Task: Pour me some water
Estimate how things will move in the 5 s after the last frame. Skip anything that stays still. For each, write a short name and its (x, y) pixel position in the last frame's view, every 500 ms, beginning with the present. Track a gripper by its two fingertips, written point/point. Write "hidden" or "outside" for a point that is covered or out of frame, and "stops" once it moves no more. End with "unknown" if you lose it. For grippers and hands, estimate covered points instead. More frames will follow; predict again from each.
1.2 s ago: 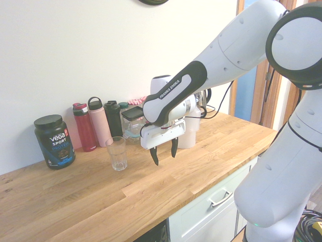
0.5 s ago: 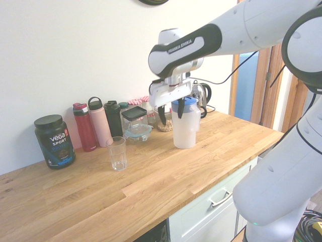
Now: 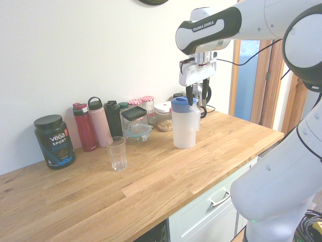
translucent pitcher with blue lid: (185, 123) (185, 123) (184, 123) (184, 123) (184, 123) (182, 123) (178, 121) (159, 121) (144, 131) (138, 134) (141, 135)
robot gripper: (191, 105)/(204, 100) (191, 116)/(204, 110) (191, 118)/(202, 112) (191, 119)/(200, 114) (190, 121)/(198, 115) (191, 120)/(195, 117) (187, 116)/(191, 113) (170, 115)/(173, 112) (155, 123)/(158, 119) (148, 124)/(150, 120) (148, 122)/(150, 119)

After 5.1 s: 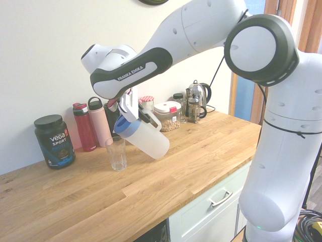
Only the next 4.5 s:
translucent pitcher with blue lid: (142, 135) (141, 134) (141, 132) (140, 131) (144, 121) (170, 123) (178, 119) (180, 119) (180, 122) (181, 124)
robot gripper: (148, 122)/(150, 119) (146, 122)/(148, 119) (145, 119)/(147, 116) (143, 117)/(145, 114) (152, 108)/(154, 105) (180, 113)/(183, 111) (188, 115)/(192, 112) (189, 117)/(194, 114) (191, 120)/(197, 117) (192, 123)/(199, 119)

